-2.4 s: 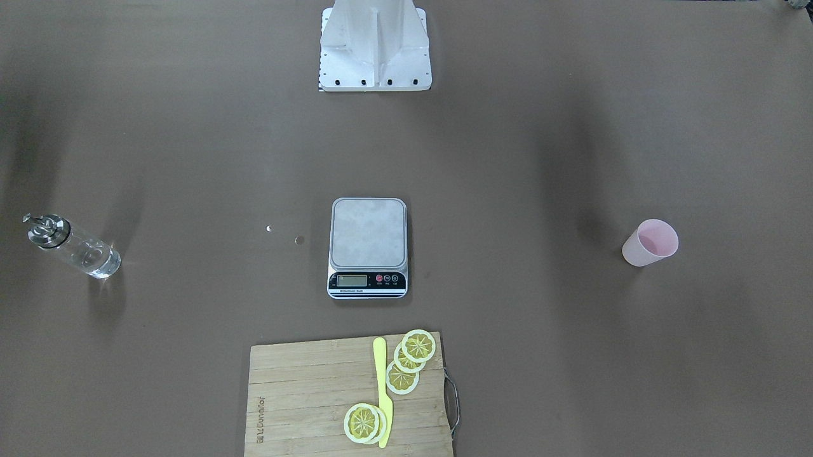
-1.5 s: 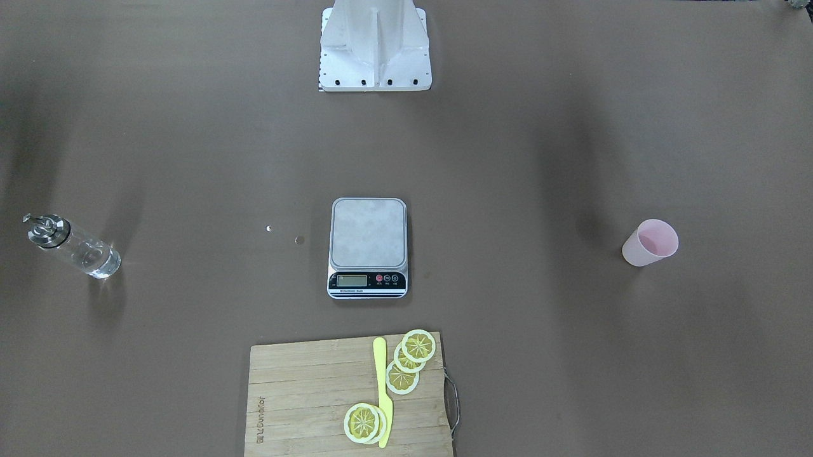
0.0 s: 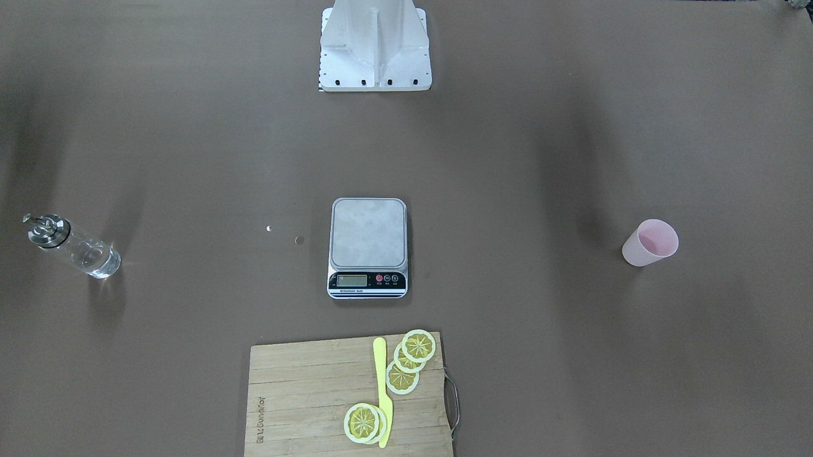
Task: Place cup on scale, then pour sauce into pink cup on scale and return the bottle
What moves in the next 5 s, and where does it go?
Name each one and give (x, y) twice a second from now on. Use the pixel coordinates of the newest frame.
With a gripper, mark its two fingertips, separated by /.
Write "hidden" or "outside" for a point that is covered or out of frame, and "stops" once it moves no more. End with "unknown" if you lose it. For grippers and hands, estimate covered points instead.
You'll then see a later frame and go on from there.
robot's right gripper: outside outside outside outside outside outside (49, 136)/outside (55, 139)/(0, 146) (63, 148)/(6, 155) (64, 162)/(10, 171) (87, 193)/(36, 205)

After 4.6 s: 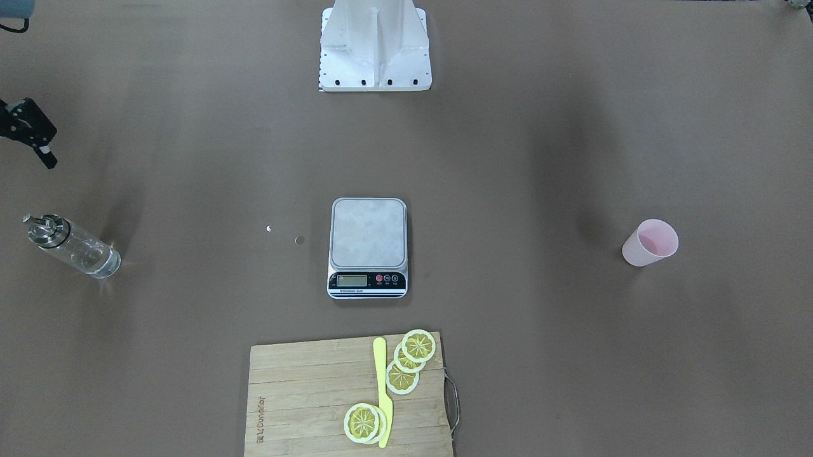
robot's right gripper: (65, 169)/(12, 179) (90, 195)/(39, 207) (97, 199)/(45, 211) (104, 210)/(53, 222) (107, 217)/(58, 232) (111, 223)/(60, 238) (116, 232)/(66, 247) (121, 237)/(70, 252) (115, 244)/(63, 259) (118, 251)/(65, 266) (116, 252)/(64, 267)

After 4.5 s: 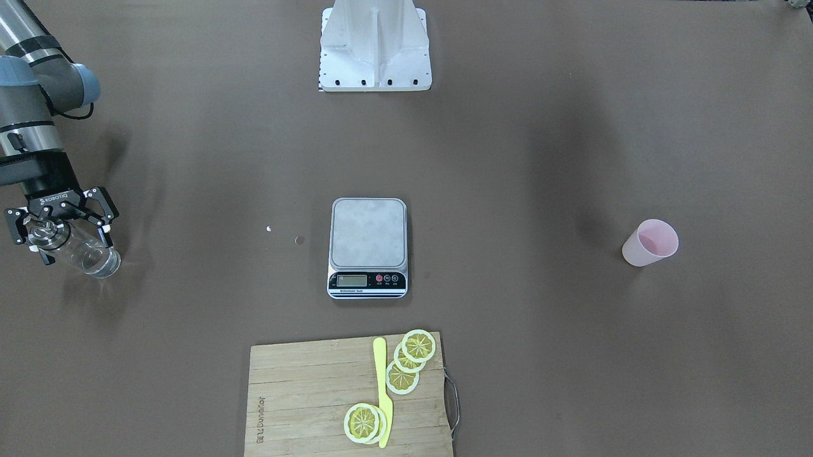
clear glass bottle with metal spout: (77, 248) (77, 248) (76, 248) (71, 249) (59, 250) (48, 250) (45, 251) stops
robot's left gripper: outside outside outside outside outside outside/(812, 163) (791, 190)/(746, 194) (743, 220)/(701, 226) (715, 233)/(674, 239) (694, 234)/(657, 239) (675, 236)/(661, 238)
robot's right gripper: (118, 251)/(66, 266) (116, 252)/(64, 267) (112, 256)/(67, 269) (109, 258)/(73, 269) (98, 256)/(61, 268) (84, 261)/(45, 274) (81, 258)/(39, 270) (76, 264)/(32, 277) stops

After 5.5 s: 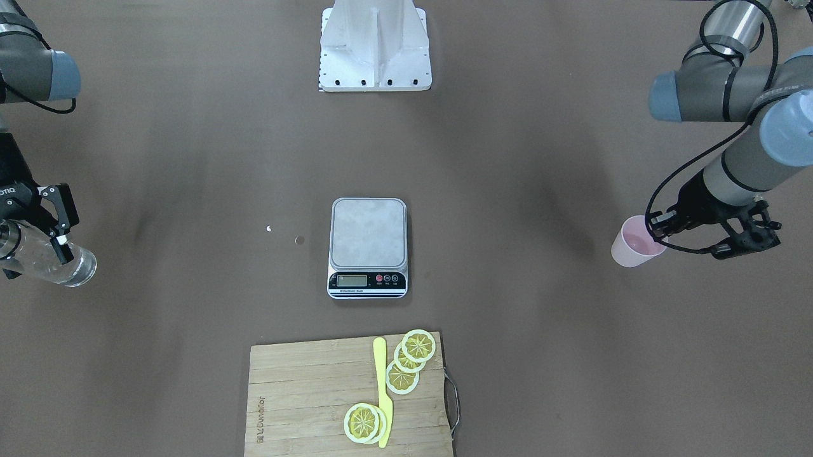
clear glass bottle with metal spout: (42, 253) (42, 254) (42, 254) (42, 254) (42, 254) (42, 254) (42, 254) (42, 254) (42, 254) (48, 255) (98, 245)
pink plastic cup: (639, 241) (549, 224) (447, 221) (395, 220) (382, 219) (369, 218) (369, 224) stops
robot's left gripper: (660, 237)/(658, 237) (575, 217)/(573, 218) (462, 203)/(460, 204) (405, 215)/(404, 216) (393, 212)/(392, 213) (388, 211)/(386, 211) (389, 216)/(387, 217) (397, 218)/(390, 221) (409, 208)/(377, 221) (435, 199)/(392, 216) (508, 204)/(464, 217)
robot's right gripper: (76, 263)/(31, 276) (77, 263)/(32, 277) (77, 263)/(32, 277) (77, 263)/(32, 277) (77, 263)/(33, 277) (78, 263)/(33, 276) (78, 262)/(33, 276) (76, 262)/(31, 276) (76, 262)/(31, 276) (81, 264)/(35, 277) (128, 266)/(79, 277)

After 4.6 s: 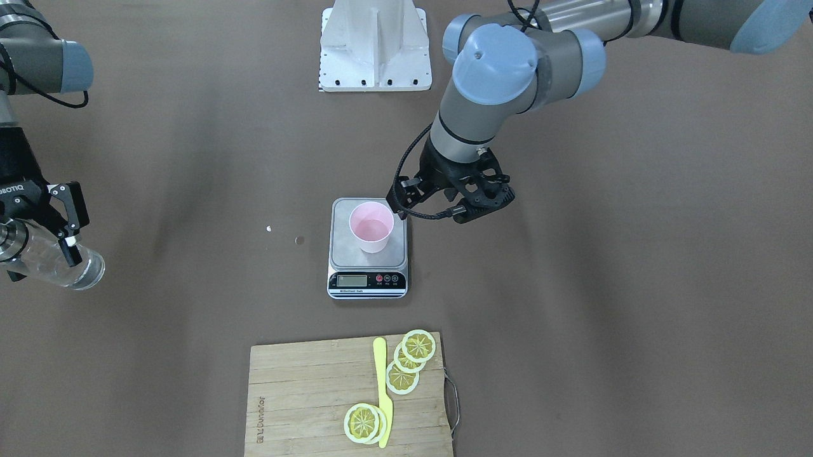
clear glass bottle with metal spout: (50, 255) (111, 243) (172, 231) (197, 221) (224, 205) (239, 202) (246, 207) (254, 212) (270, 227) (274, 234) (273, 237)
robot's left gripper: (445, 200)/(402, 216) (523, 205)/(479, 218) (570, 210)/(526, 223) (610, 215)/(565, 228) (678, 224)/(630, 235) (701, 229)/(653, 240) (704, 232)/(656, 243) (706, 235)/(659, 247) stops
robot's right gripper: (83, 264)/(36, 277) (143, 265)/(94, 275) (204, 249)/(158, 253) (224, 238)/(183, 236) (243, 223)/(209, 216) (260, 211)/(232, 199) (260, 218)/(237, 204) (267, 235)/(249, 220) (283, 247)/(267, 233) (282, 254)/(270, 239) (279, 258)/(270, 239)

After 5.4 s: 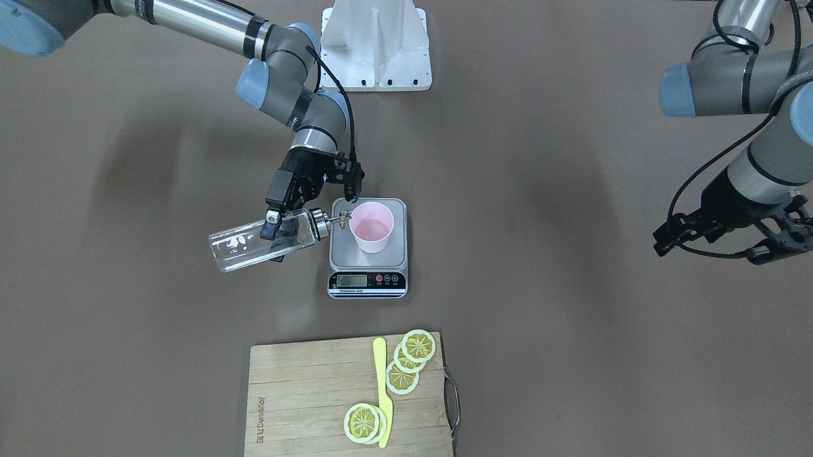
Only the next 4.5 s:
clear glass bottle with metal spout: (271, 239) (269, 238) (268, 237) (269, 235) (273, 234) (278, 232) (269, 239) (258, 246) (186, 256) (111, 266)
robot's right gripper: (279, 259)/(271, 239) (278, 258)/(270, 238) (277, 257)/(269, 235) (279, 256)/(270, 233) (283, 252)/(271, 229) (290, 251)/(272, 231) (293, 255)/(266, 241) (279, 265)/(242, 261) (230, 264)/(188, 263) (151, 277)/(105, 277)

